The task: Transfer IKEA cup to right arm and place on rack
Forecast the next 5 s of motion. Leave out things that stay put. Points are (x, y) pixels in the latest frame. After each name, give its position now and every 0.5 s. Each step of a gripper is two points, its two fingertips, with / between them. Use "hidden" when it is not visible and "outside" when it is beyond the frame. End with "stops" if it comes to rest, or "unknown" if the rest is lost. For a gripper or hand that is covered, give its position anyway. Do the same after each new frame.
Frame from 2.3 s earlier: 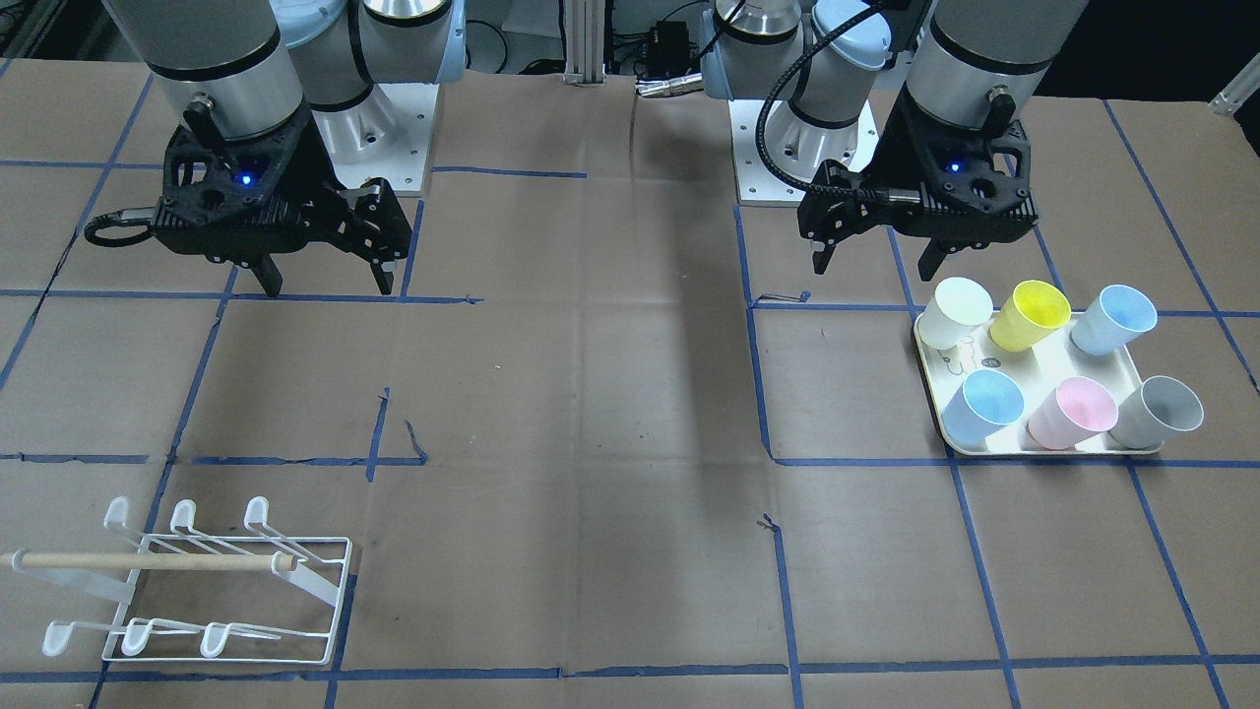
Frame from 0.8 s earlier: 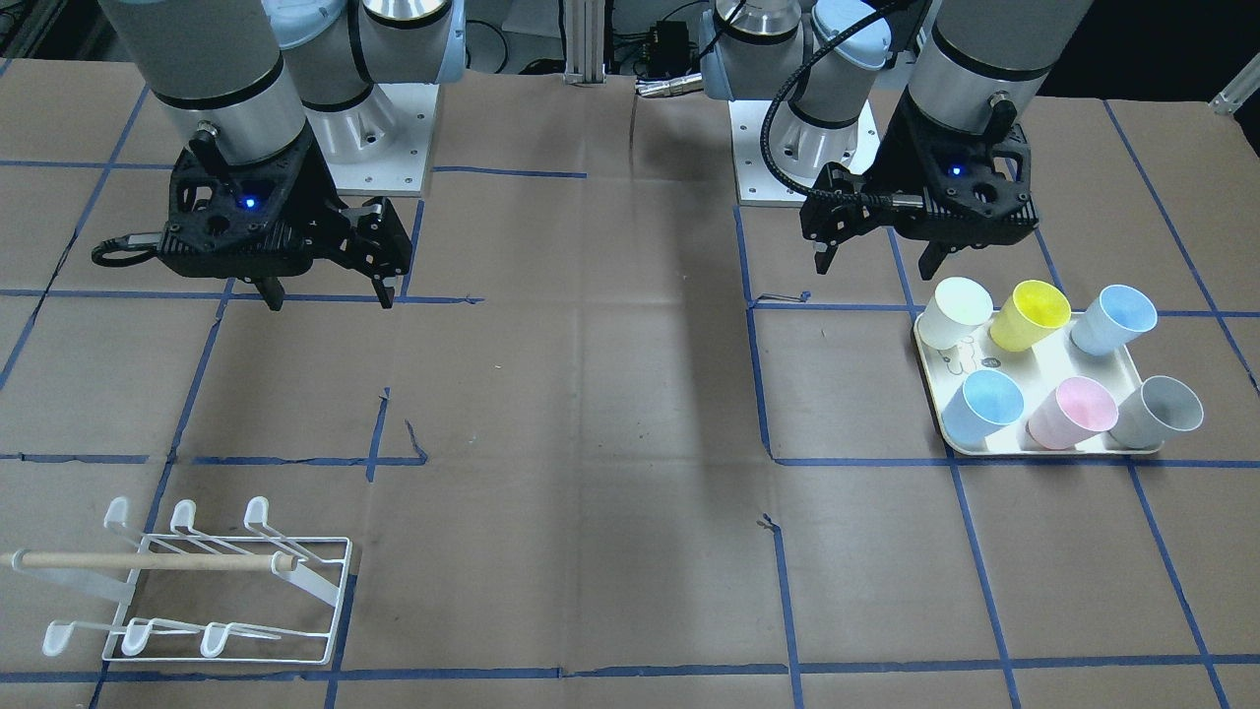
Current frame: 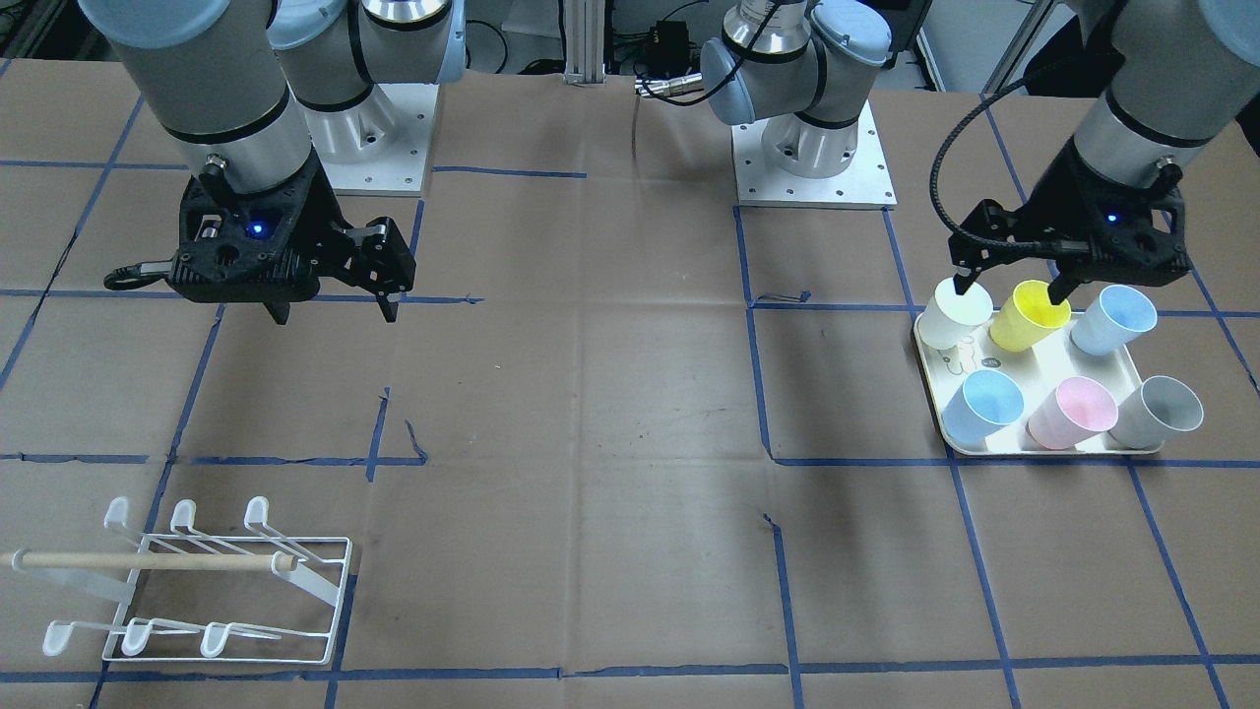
light blue cup: (982, 406) (982, 406) (982, 406) (982, 406) (982, 406) (987, 406) (1011, 409) (1014, 429) (1013, 453) (1011, 477) (918, 465)
robot's left gripper: (1044, 297)/(958, 289) (1067, 335)/(987, 331) (1037, 385)/(965, 384) (1001, 395)/(933, 395) (994, 396)/(929, 396) (978, 401)/(950, 401) (987, 398)/(985, 398) (1053, 376)/(1051, 376) (1081, 376)/(1079, 376) (1010, 440)/(1009, 439) (900, 447)/(898, 445)
robot's right gripper: (390, 313)/(292, 315) (391, 314)/(293, 316) (395, 319)/(298, 321) (399, 331)/(304, 331) (398, 347)/(303, 346) (395, 378)/(298, 375) (403, 435)/(323, 406) (449, 452)/(385, 426) (562, 379)/(508, 402) (588, 341)/(550, 366) (580, 341)/(556, 360)

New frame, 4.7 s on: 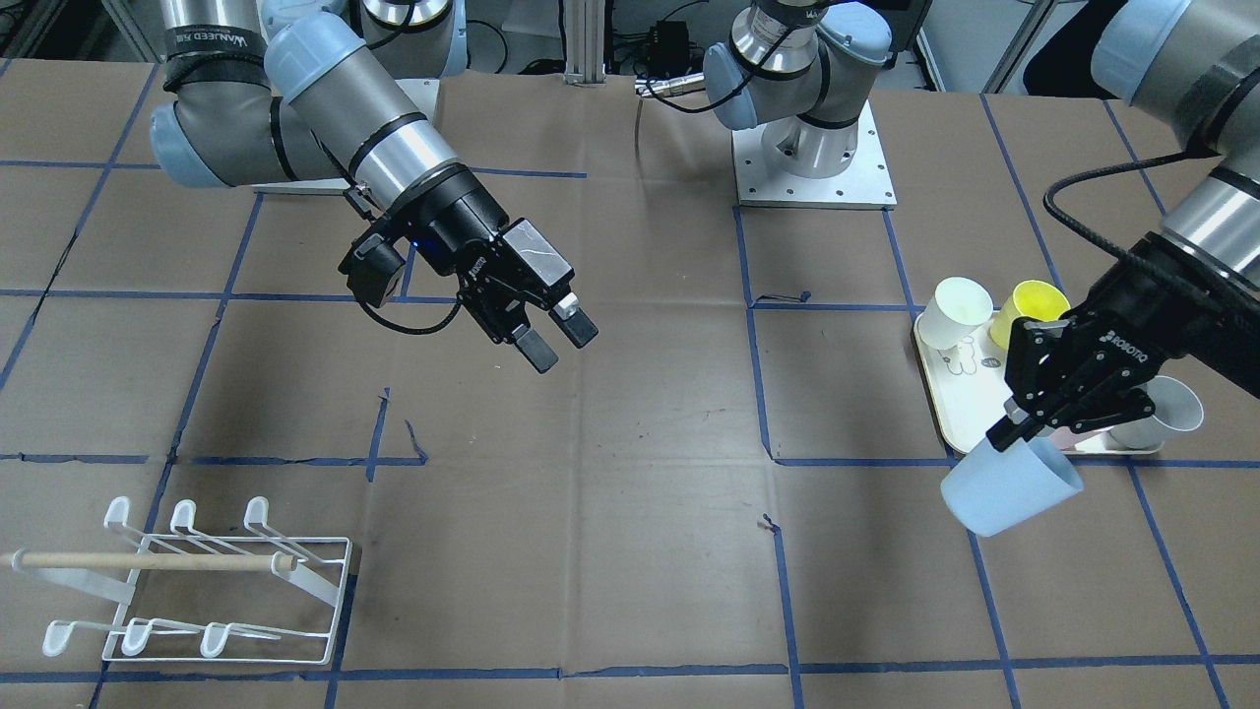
light blue cup: (1010, 484) (875, 456) (741, 427) (709, 407) (676, 388) (643, 368) stops
robot's left gripper: (980, 448)/(978, 447) (852, 439)/(850, 437) (742, 384)/(740, 382) (659, 333)/(658, 331) (646, 324)/(645, 322) stops
robot's right gripper: (584, 339)/(553, 361) (580, 343)/(556, 361) (575, 340)/(557, 357) (557, 359)/(556, 364) (545, 382)/(553, 383) (561, 380)/(568, 380) (582, 370)/(590, 370) (601, 372)/(606, 373) (620, 386)/(622, 385) (623, 392)/(625, 390) (632, 398)/(632, 395)

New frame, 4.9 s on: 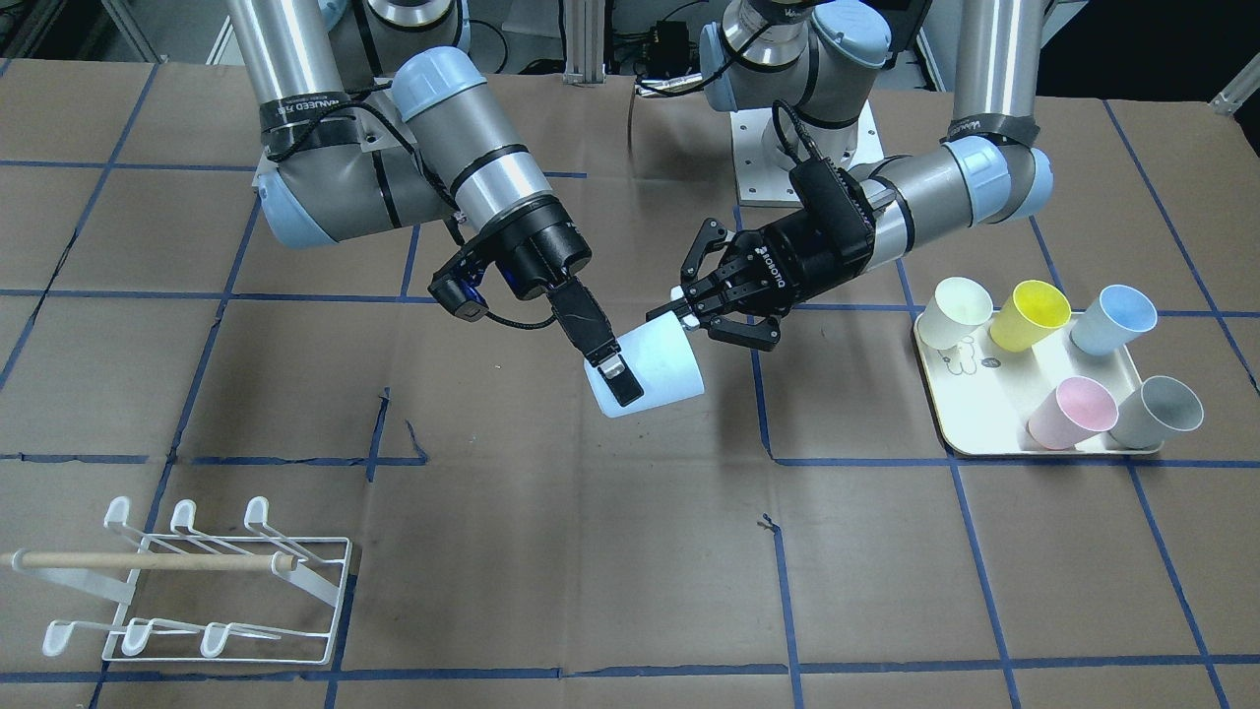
light blue cup: (646, 366) (647, 365) (646, 365) (588, 407) (463, 463) (295, 528) (213, 597) (191, 651) (210, 648) (229, 646) (240, 643)
robot's left gripper: (648, 326)/(647, 324) (653, 330)/(649, 321) (686, 360)/(650, 291) (785, 383)/(730, 298) (869, 445)/(789, 376) (971, 514)/(880, 477) (966, 485)/(877, 470) (935, 353)/(847, 349) (903, 275)/(814, 271) stops
robot's right gripper: (630, 396)/(631, 394) (635, 397)/(635, 395) (634, 398)/(634, 396) (603, 427)/(597, 430) (521, 466)/(479, 489) (359, 533)/(273, 557) (227, 613)/(131, 630) (218, 677)/(128, 694) (220, 674)/(135, 689) (243, 660)/(163, 674) (257, 648)/(148, 666)

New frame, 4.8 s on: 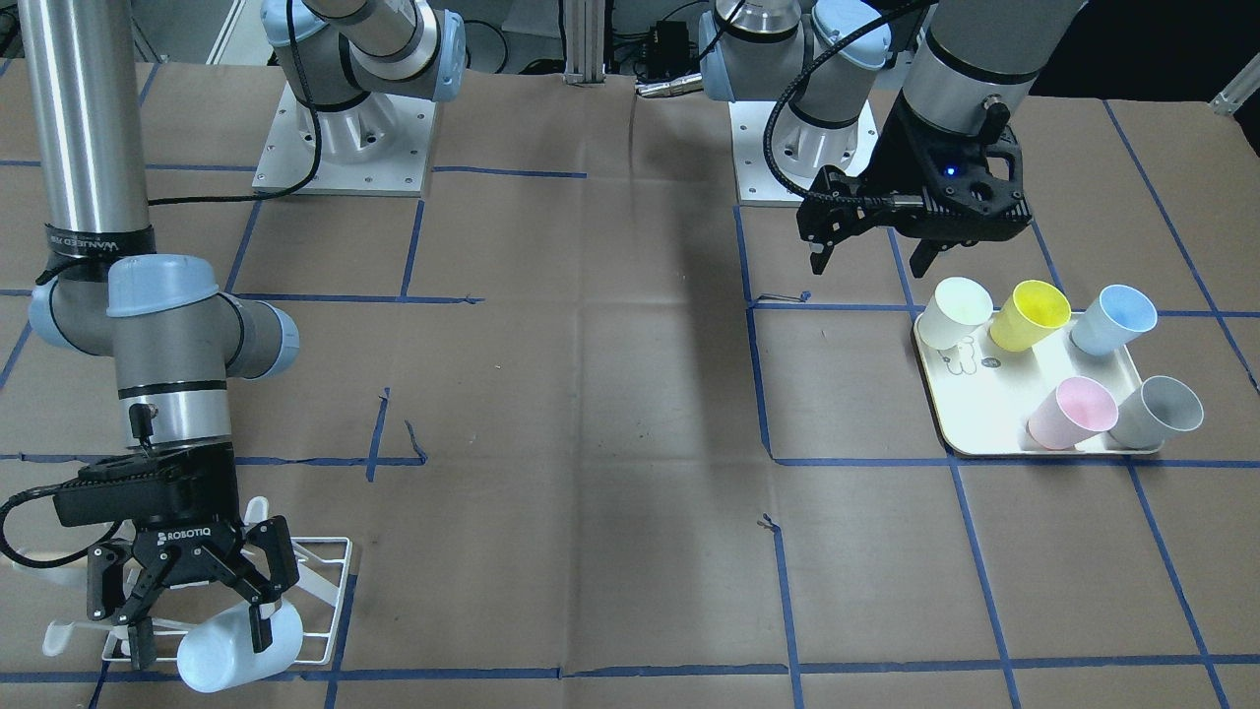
robot's left gripper: (910, 272)/(820, 269) (907, 277)/(817, 273) (897, 279)/(807, 274) (903, 283)/(812, 280) (906, 285)/(814, 281) (967, 290)/(881, 283) (1026, 283)/(949, 274) (998, 301)/(930, 295) (961, 299)/(899, 294) (964, 288)/(905, 286) (956, 290)/(918, 290)
robot's right gripper: (258, 648)/(150, 666) (248, 646)/(133, 665) (216, 587)/(83, 611) (335, 498)/(234, 524) (500, 403)/(424, 436) (555, 320)/(485, 370) (588, 283)/(520, 339) (586, 299)/(528, 345) (578, 305)/(531, 342) (571, 300)/(527, 339) (567, 308)/(523, 345)

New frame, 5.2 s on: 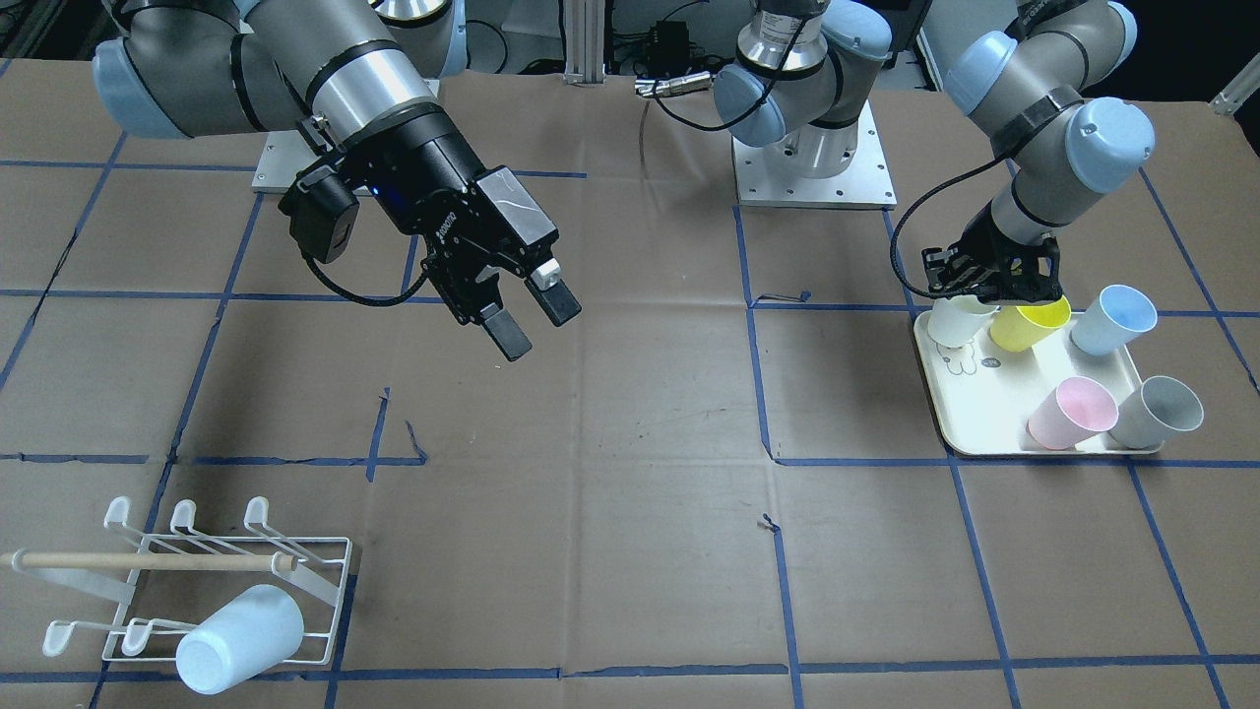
white cup: (961, 315) (984, 330) (988, 376) (977, 442) (965, 508) (855, 515) (748, 478) (662, 427) (630, 409) stops
robot's left gripper: (945, 293)/(928, 293) (952, 308)/(950, 308) (1009, 300)/(1006, 300) (1029, 334)/(1027, 333) (969, 450)/(967, 449) (829, 460)/(827, 457) (715, 400)/(713, 397) (649, 371)/(648, 368) (629, 363)/(628, 360) stops
robot's right gripper: (567, 319)/(524, 351) (552, 322)/(518, 350) (546, 319)/(518, 348) (543, 321)/(515, 350) (504, 332)/(481, 360) (471, 345)/(454, 370) (468, 355)/(454, 375) (480, 352)/(473, 366) (521, 343)/(511, 356) (558, 361)/(544, 370) (588, 389)/(569, 395)

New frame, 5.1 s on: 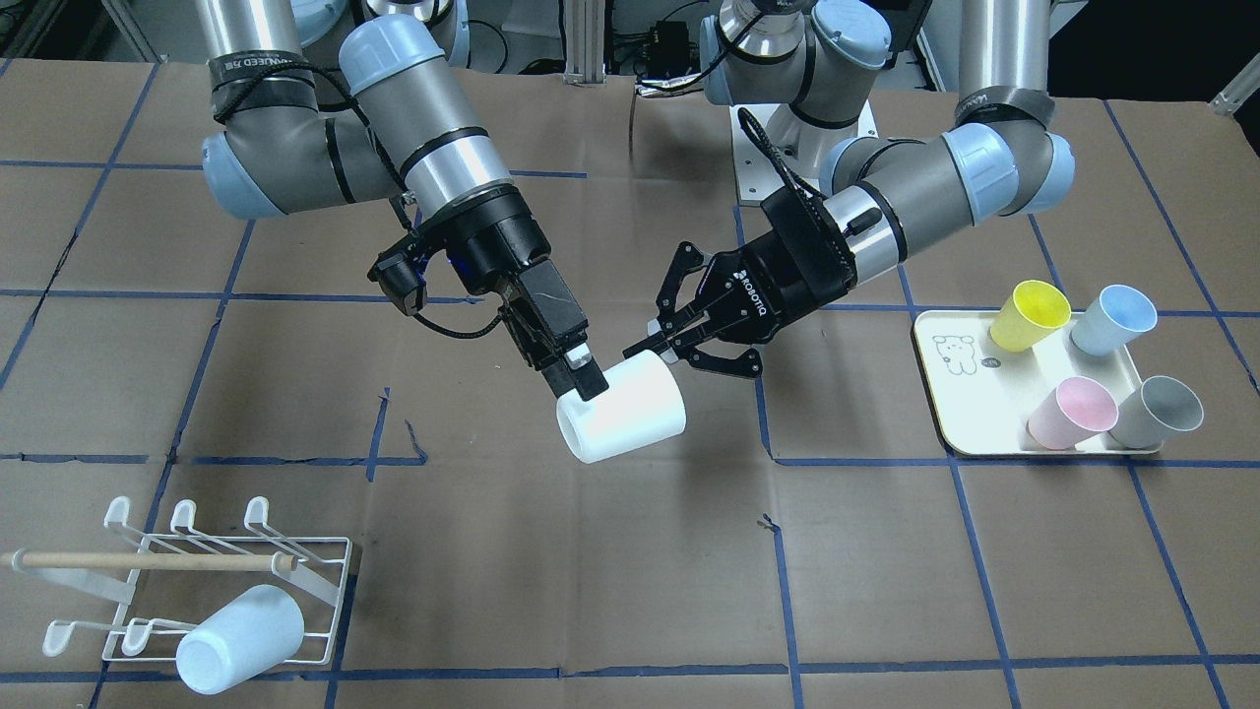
white cup: (622, 408) (622, 408) (623, 408) (625, 408) (600, 423) (556, 448) (500, 477) (260, 564) (42, 645) (31, 658) (24, 666)
robot's left gripper: (627, 362)/(626, 360) (627, 362)/(626, 360) (628, 363)/(627, 360) (629, 365)/(627, 359) (656, 398)/(623, 343) (727, 413)/(669, 329) (852, 425)/(777, 361) (949, 454)/(858, 418) (940, 404)/(841, 390) (941, 313)/(843, 305) (926, 292)/(832, 284)
robot's right gripper: (593, 393)/(573, 399) (611, 423)/(589, 424) (616, 426)/(594, 427) (624, 429)/(605, 430) (625, 428)/(606, 429) (620, 433)/(601, 434) (513, 491)/(482, 499) (296, 549)/(223, 569) (59, 662)/outside outside (27, 692)/outside

